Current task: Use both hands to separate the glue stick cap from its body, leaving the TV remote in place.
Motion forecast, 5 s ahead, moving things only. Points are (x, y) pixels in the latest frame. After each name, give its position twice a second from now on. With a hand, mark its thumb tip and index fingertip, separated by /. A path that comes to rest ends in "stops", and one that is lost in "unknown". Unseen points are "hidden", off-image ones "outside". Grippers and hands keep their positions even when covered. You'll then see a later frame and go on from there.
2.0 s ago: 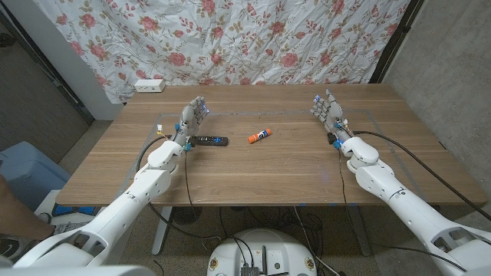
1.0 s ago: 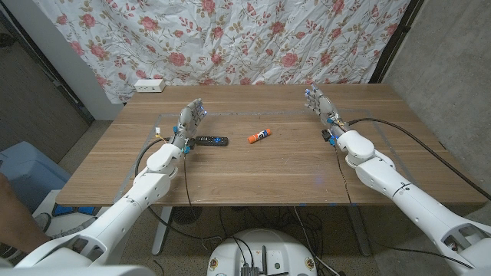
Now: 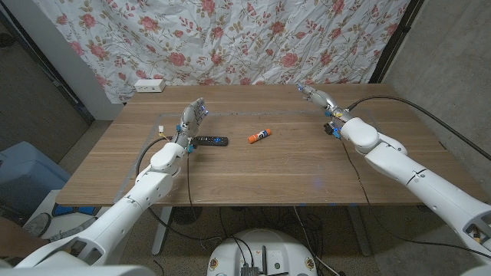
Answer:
right robot hand: (299, 86)/(298, 85) (292, 90)/(293, 87) (283, 98)/(287, 89) (279, 105)/(280, 93) (277, 111)/(276, 96) (278, 117)/(273, 100) (277, 121)/(270, 105) (275, 125)/(265, 110) (273, 128)/(261, 114) (270, 132)/(259, 117) (267, 136)/(257, 121)

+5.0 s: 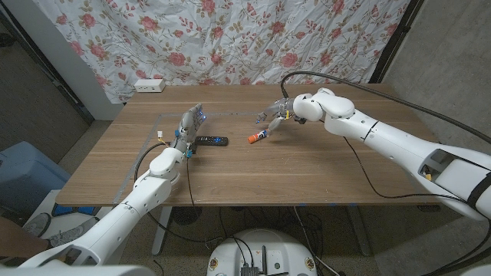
right robot hand: (267, 136)/(257, 121) (266, 137)/(255, 125) (266, 139)/(255, 127) (266, 139)/(256, 129) (267, 140)/(257, 130) stops

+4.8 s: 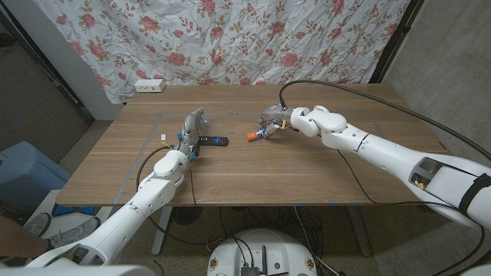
orange glue stick cap: (251, 137) (250, 131) (250, 126) (252, 120) (253, 115) (253, 112) (253, 110) (252, 109) stops
glue stick body: (261, 133) (260, 130) (260, 124) (262, 119) (263, 115) (263, 113) (263, 112) stops
left robot hand: (200, 110)/(203, 107) (201, 108)/(204, 107) (203, 106)/(206, 105) (208, 104)/(208, 103) (214, 104)/(213, 103) (221, 104)/(219, 102) (229, 103)/(227, 101) (235, 104)/(233, 100) (241, 105)/(239, 100) (246, 107)/(244, 100) (251, 108)/(248, 101)
right robot hand: (264, 137)/(261, 130) (263, 133)/(261, 126) (264, 126)/(262, 121) (266, 121)/(264, 116) (268, 117)/(265, 112) (268, 115)/(266, 109) (268, 114)/(266, 108) stops

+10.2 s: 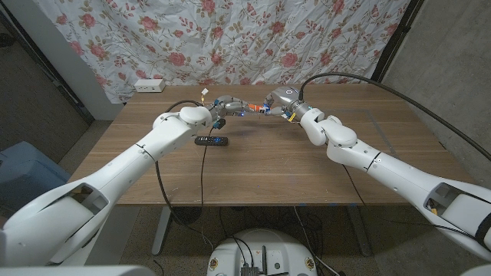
orange glue stick cap: (252, 107) (249, 107) (245, 107) (243, 106) (241, 105) (240, 107) (237, 109) (234, 113) (232, 116) (231, 118) hidden
glue stick body: (262, 110) (262, 109) (263, 110) (266, 111) (269, 111) (273, 111) (276, 112) (279, 115) (281, 118) (282, 120) (283, 122)
left robot hand: (254, 111)/(252, 104) (251, 111)/(248, 104) (249, 110)/(245, 103) (246, 110)/(242, 103) (244, 110)/(240, 103) (241, 111)/(238, 104) (236, 114)/(235, 107) (232, 117)/(233, 110) (231, 121)/(232, 114) (230, 123)/(232, 117) (229, 127)/(231, 120)
right robot hand: (265, 113)/(266, 107) (268, 113)/(269, 107) (269, 114)/(269, 107) (272, 115)/(272, 108) (276, 115)/(276, 108) (279, 115)/(279, 108) (282, 116)/(282, 109) (285, 119)/(286, 112) (287, 121)/(287, 115) (288, 123)/(289, 117) (289, 125)/(290, 119)

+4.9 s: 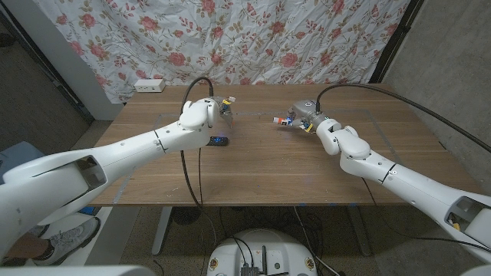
left robot hand: (229, 126)/(231, 120) (228, 130)/(229, 123) (226, 133)/(229, 126) stops
right robot hand: (288, 125)/(289, 118) (289, 127)/(291, 120) (290, 130)/(292, 123) (289, 132)/(290, 125) (288, 134)/(289, 127) (288, 135)/(288, 127) (288, 136)/(287, 127) stops

